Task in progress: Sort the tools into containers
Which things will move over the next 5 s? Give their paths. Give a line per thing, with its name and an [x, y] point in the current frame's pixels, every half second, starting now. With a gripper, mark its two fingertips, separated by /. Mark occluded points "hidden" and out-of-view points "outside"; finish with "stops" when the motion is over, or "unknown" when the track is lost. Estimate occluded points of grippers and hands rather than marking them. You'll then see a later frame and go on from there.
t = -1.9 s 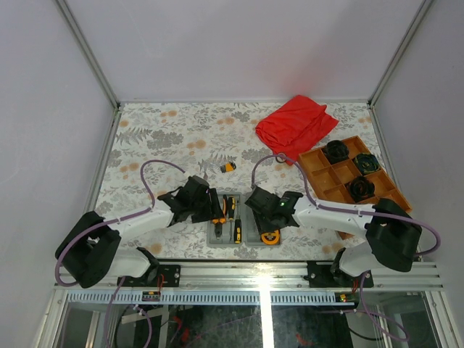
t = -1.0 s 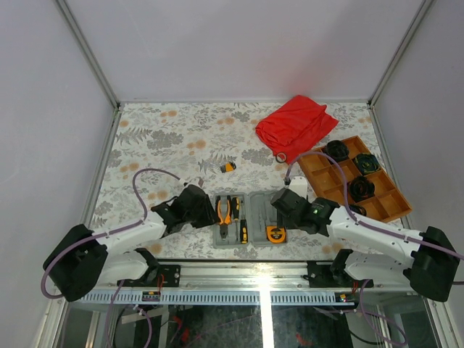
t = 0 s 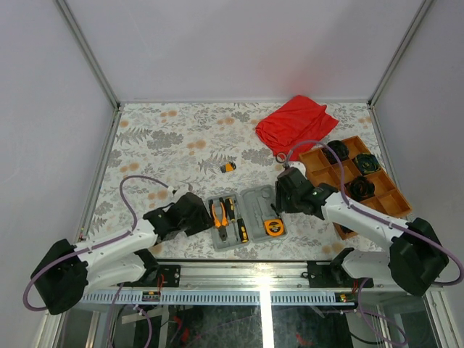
black tape roll: [281, 157] [281, 157] hidden [281, 157] [281, 157] [282, 157] [283, 161] [269, 187] [268, 195] stops
robot's left gripper: [204, 227]/[214, 223] [199, 197]/[209, 194] [189, 183]/[199, 181] [179, 185]/[192, 182] [177, 184]/[190, 181] [178, 186]/[191, 183] [179, 188]/[194, 185] [183, 195]/[198, 190] [184, 200]/[199, 195] stops
robot's right gripper: [277, 207]/[289, 206] [280, 173]/[298, 171] [275, 163]/[293, 163] [276, 159]/[291, 159] [273, 156]/[287, 156] [278, 158]/[287, 157] [280, 160]/[291, 160] [264, 187]/[274, 185] [262, 196]/[272, 193] [262, 194]/[273, 191] [263, 193]/[276, 189]

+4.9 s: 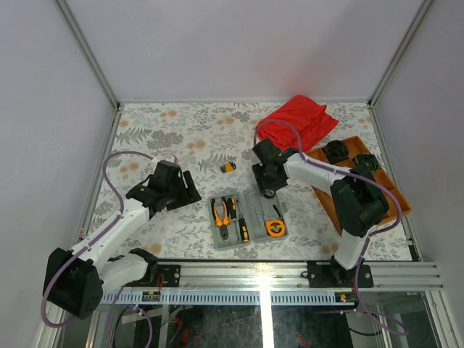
robot's left gripper: [185, 202]/[200, 197] [185, 203]/[200, 197] [186, 204]/[201, 199] [187, 205]/[202, 199] [188, 205]/[203, 200] [189, 205]/[204, 200] [194, 197]/[209, 193] [238, 194]/[251, 194] [258, 197]/[266, 197] [261, 194]/[266, 194] [260, 190]/[263, 190]
robot's right gripper: [263, 193]/[275, 189] [264, 193]/[275, 189] [264, 190]/[268, 189] [265, 193]/[266, 192] [265, 193]/[265, 193] [264, 194]/[264, 194] [259, 187]/[263, 185] [278, 188]/[278, 188] [275, 189]/[275, 189] stops

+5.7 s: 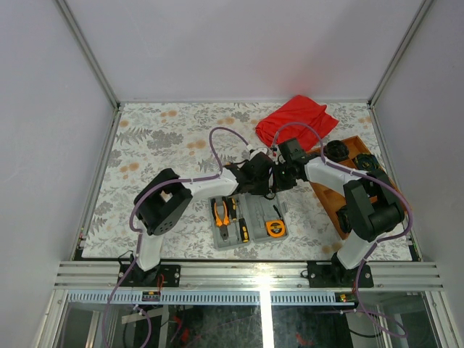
robot's left gripper: [264, 188]/[265, 188] [263, 190]/[264, 190] [263, 189]/[264, 189] [257, 162]/[265, 162] [205, 140]/[222, 139] [204, 154]/[226, 155] [210, 159]/[231, 158] [196, 154]/[219, 150] [165, 168]/[188, 161] [160, 169]/[183, 160] [158, 168]/[180, 159]
robot's right gripper: [274, 191]/[274, 191] [273, 191]/[273, 191] [274, 191]/[274, 191] [273, 170]/[277, 170] [281, 191]/[288, 190] [281, 200]/[289, 199] [281, 200]/[289, 199] [265, 179]/[278, 177] [237, 168]/[246, 160] [234, 171]/[233, 158] [228, 174]/[224, 161]

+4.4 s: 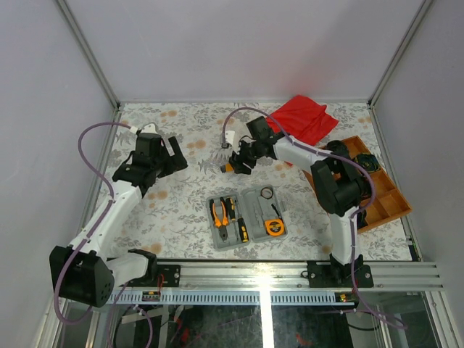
orange and black hex key set: [228, 167] [228, 167] [228, 167] [227, 167] [228, 166] [235, 167] stops
robot's right gripper: [235, 173]/[237, 160] [229, 171]/[225, 158] [229, 176]/[225, 164] [231, 173]/[230, 164] [229, 171]/[231, 164] [232, 169]/[239, 165] [229, 173]/[240, 173] [234, 152]/[246, 151] [238, 142]/[247, 135] [237, 154]/[241, 138] [244, 165]/[237, 149]

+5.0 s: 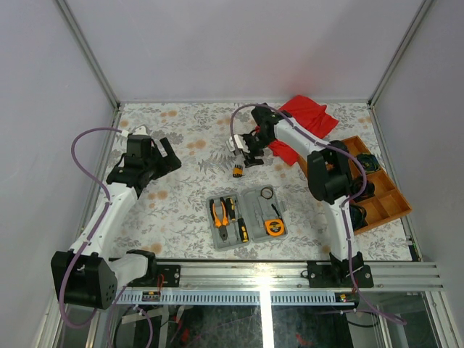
robot's right gripper: [245, 168]/[238, 152] [242, 174]/[232, 161] [242, 177]/[232, 165] [241, 176]/[236, 167] [241, 179]/[241, 172] [231, 174]/[239, 165] [232, 155]/[241, 145] [233, 170]/[241, 159] [233, 177]/[240, 165] [234, 180]/[240, 168] [234, 178]/[238, 171]

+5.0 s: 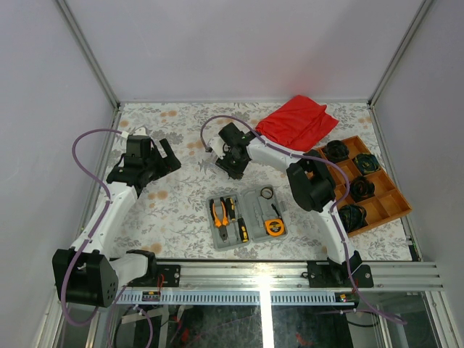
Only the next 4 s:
robot's right gripper: [234, 178]/[238, 171] [234, 177]/[239, 171] [235, 171]/[240, 165] [239, 170]/[246, 165] [249, 180]/[253, 178] [249, 172]/[258, 167] [241, 155]/[256, 151] [240, 156]/[254, 152] [244, 160]/[253, 156]

